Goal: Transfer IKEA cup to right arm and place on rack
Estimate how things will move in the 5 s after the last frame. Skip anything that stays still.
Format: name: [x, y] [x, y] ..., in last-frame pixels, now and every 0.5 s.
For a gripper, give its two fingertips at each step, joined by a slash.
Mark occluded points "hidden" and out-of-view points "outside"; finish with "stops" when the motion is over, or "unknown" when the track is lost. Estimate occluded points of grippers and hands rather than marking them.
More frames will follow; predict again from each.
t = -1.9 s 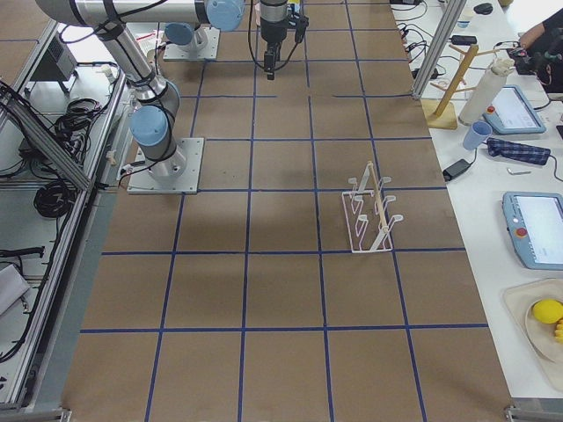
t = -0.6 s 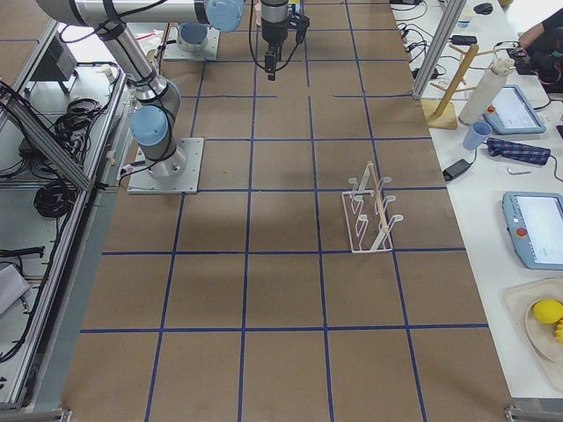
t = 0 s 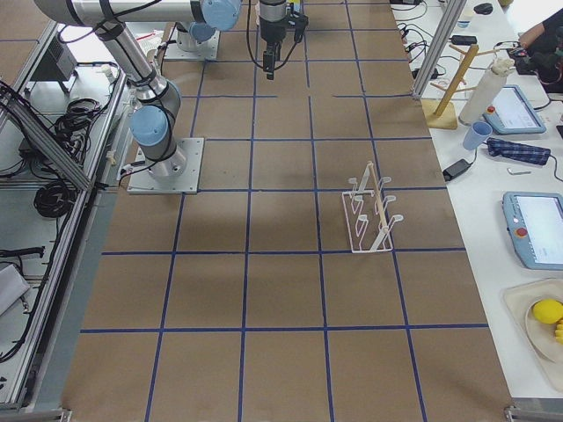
robot's left gripper: outside outside/[298, 2] [305, 1]/[297, 8] [302, 5]/[295, 11] [299, 8]/[296, 11] [296, 8]/[296, 8] outside outside outside stops
robot's right gripper: [277, 62]/[270, 79] [277, 47]/[271, 68] [277, 18]/[272, 43] outside/[275, 18] outside/[278, 10] outside/[278, 6] outside/[280, 2] outside outside/[288, 1] outside/[290, 5] outside/[292, 11]

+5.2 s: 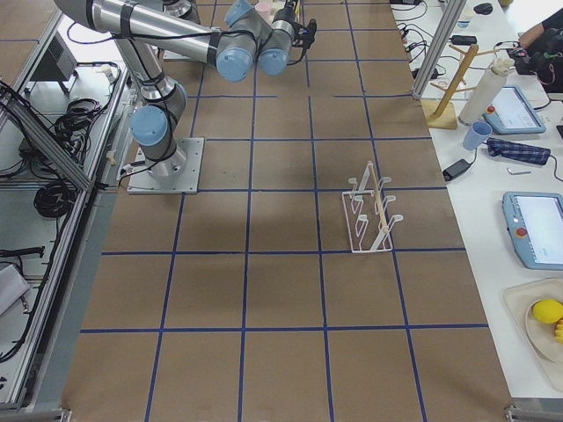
light blue cup: hidden hidden hidden hidden hidden hidden hidden [284, 16] [285, 53] [288, 88] [316, 120]
robot's left gripper: outside outside outside outside outside outside outside [277, 7]/outside [288, 2]/[286, 3] outside outside
robot's right gripper: outside/[291, 12] outside/[283, 8] outside/[277, 1] outside/[275, 0] outside outside outside/[282, 3] [289, 1]/[283, 21] [281, 32]/[278, 53] [293, 72]/[292, 90] [324, 109]/[325, 125]

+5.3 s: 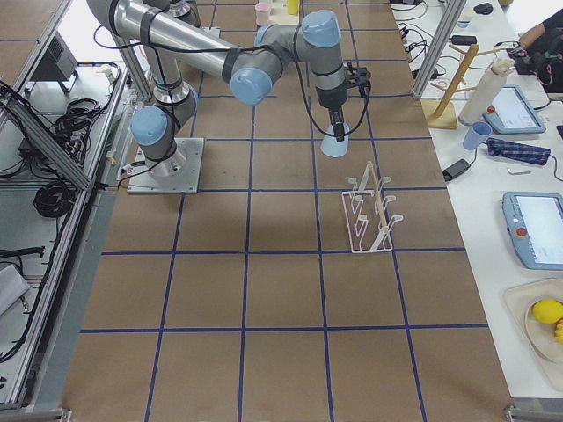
light blue cup: [335, 141] [341, 153] [347, 164] [353, 175] [352, 180] [351, 184] [351, 188] stops
robot's right gripper: [340, 127]/[342, 142] [349, 139]/[352, 154] [352, 154]/[354, 170] [355, 161]/[356, 177] [354, 166]/[356, 181] [354, 170]/[356, 186] [354, 175]/[356, 191] [354, 177]/[355, 193] [352, 171]/[354, 194] [337, 148]/[336, 171] [312, 98]/[309, 120]

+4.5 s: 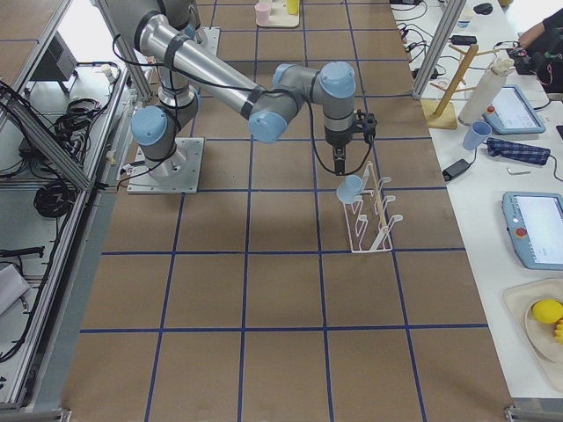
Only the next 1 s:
robot's right gripper: [339, 151]/[339, 174] [313, 102]/[311, 124] [298, 67]/[296, 85]

